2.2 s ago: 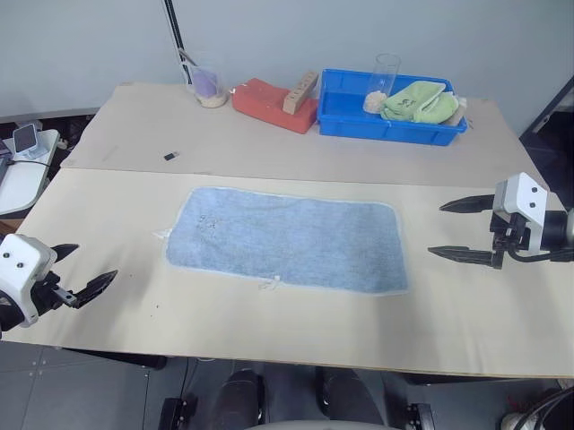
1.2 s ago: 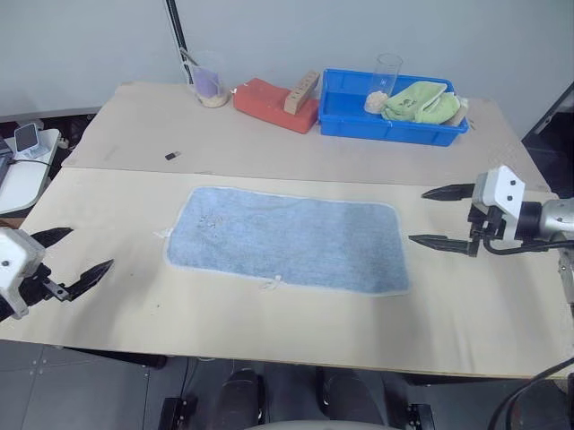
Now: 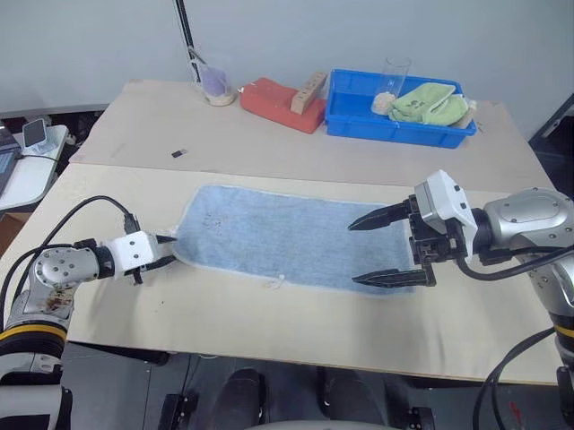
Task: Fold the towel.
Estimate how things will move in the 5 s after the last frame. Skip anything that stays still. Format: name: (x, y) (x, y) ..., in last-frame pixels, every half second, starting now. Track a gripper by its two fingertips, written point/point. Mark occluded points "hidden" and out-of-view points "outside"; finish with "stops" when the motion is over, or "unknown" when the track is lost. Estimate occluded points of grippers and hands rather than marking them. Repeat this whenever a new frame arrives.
left gripper: (177, 239)/(177, 258) (181, 250)/(183, 256) (173, 254)/(176, 259) (170, 265)/(173, 271) (173, 243)/(176, 247) (178, 212)/(180, 215) (170, 247)/(173, 249) (172, 223)/(174, 226) (180, 208)/(186, 215) (182, 192)/(194, 214) (224, 204)/(232, 244)
right gripper: (348, 228)/(352, 279) (388, 254)/(393, 299) (400, 275)/(403, 297) (416, 282)/(415, 290) (416, 259)/(414, 263) (411, 228)/(409, 231) (431, 250)/(430, 252) (420, 229)/(419, 232) (412, 221)/(411, 224) (432, 215)/(417, 224) (439, 243)/(412, 245)

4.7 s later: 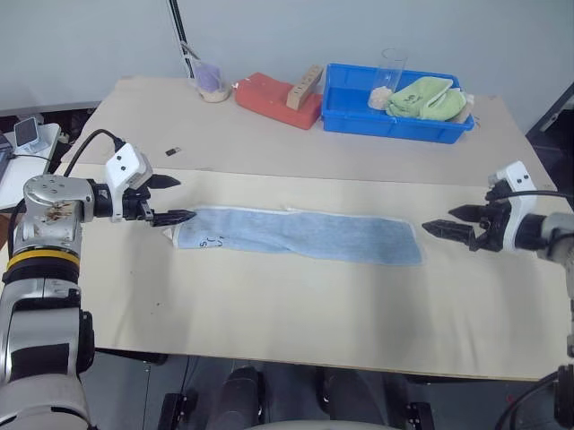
light blue towel: (294, 235) (294, 235) (294, 235) (298, 236) (309, 239) (319, 241) (319, 243) (320, 243) (321, 244) (321, 244) (328, 244)
left gripper: (181, 183)/(196, 213) (253, 219)/(256, 265) (257, 222)/(258, 271) (260, 224)/(260, 272) (263, 223)/(266, 271) (267, 221)/(271, 271) (262, 219)/(271, 264) (231, 230)/(254, 246) (230, 248)/(246, 246) (240, 249)/(245, 246) (246, 242)/(250, 240)
right gripper: (448, 211)/(422, 225) (434, 264)/(406, 259) (415, 257)/(404, 251) (398, 251)/(395, 249) (377, 245)/(374, 245) (356, 239)/(353, 241) (336, 247)/(333, 250) (333, 222)/(324, 246) (332, 209)/(323, 248) (332, 213)/(330, 256) (336, 213)/(336, 256)

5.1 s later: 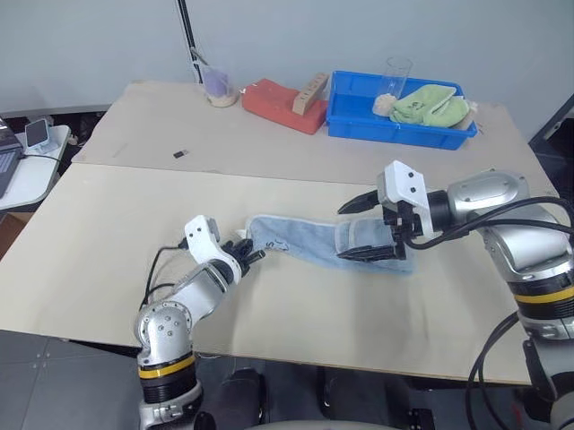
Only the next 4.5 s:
light blue towel: (330, 245) (338, 243) (356, 242) (370, 244) (370, 244) (370, 244) (366, 242) (361, 241) (388, 199) (391, 200)
left gripper: (248, 241)/(251, 239) (262, 219)/(265, 218) (310, 206)/(312, 208) (400, 235)/(402, 237) (402, 215)/(428, 247) (315, 208)/(321, 254) (301, 215)/(303, 265) (296, 218)/(298, 270) (290, 192)/(294, 249) (246, 191)/(261, 237)
right gripper: (337, 212)/(337, 255) (365, 210)/(360, 253) (403, 218)/(393, 259) (442, 237)/(424, 279) (453, 234)/(431, 274) (413, 224)/(387, 251) (399, 240)/(380, 238) (380, 240)/(375, 235) (415, 198)/(412, 193) (444, 172)/(415, 178)

